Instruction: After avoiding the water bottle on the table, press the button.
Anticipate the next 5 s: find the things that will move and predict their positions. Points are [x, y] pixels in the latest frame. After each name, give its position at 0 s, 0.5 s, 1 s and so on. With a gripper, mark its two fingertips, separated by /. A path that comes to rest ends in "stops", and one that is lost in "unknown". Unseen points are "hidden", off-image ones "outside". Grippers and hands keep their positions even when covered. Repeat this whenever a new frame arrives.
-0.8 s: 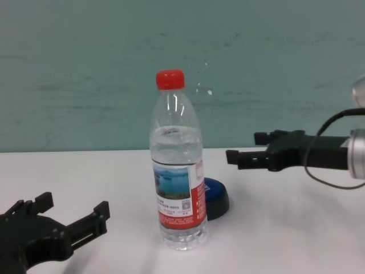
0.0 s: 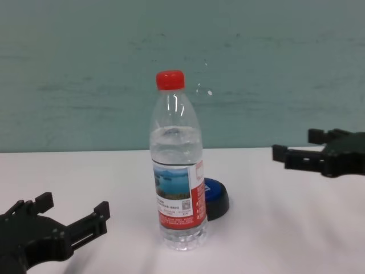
robot's right gripper: [273, 140]/[308, 127] [299, 139]/[339, 133] [294, 157]/[335, 151] [273, 184]/[314, 172] [271, 188]/[312, 174] [268, 186]/[310, 171] [260, 190]/[302, 174] [260, 189]/[301, 174] [267, 183]/[309, 170] [274, 179]/[317, 167] [280, 180]/[325, 168]

